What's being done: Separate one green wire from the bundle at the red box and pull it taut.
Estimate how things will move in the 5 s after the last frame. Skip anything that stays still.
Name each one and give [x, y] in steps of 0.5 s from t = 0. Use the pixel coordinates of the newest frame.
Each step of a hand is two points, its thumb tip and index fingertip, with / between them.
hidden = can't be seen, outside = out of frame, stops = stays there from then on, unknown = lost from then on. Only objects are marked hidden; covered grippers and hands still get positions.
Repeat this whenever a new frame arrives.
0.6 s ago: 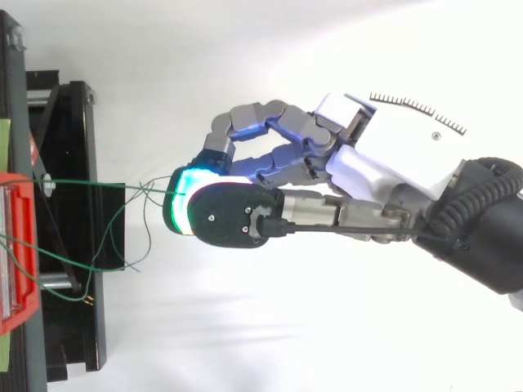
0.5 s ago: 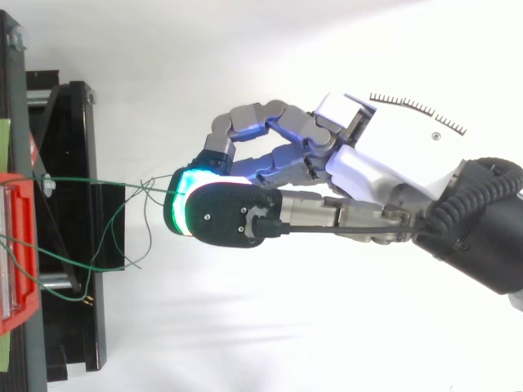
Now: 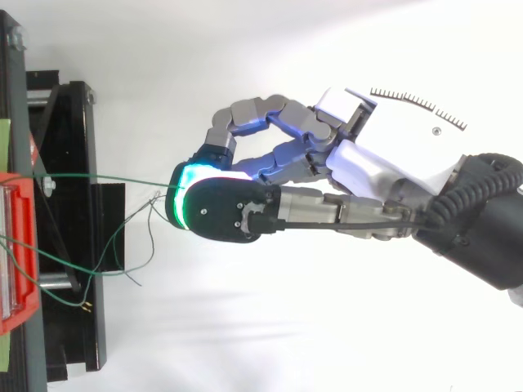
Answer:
green wire: [136, 181] [136, 183] [136, 186] [137, 190] [137, 167] [137, 158] [140, 162] [142, 169] [142, 176] [142, 179] [142, 183]
robot hand: [187, 207]/[185, 220] [185, 211]/[187, 221] [182, 217]/[187, 223] [185, 219]/[192, 222] [187, 191]/[194, 196] [185, 183]/[193, 184] [181, 187]/[187, 180] [179, 192]/[182, 177] [180, 196]/[182, 176] [179, 200]/[182, 180] [182, 204]/[185, 184]

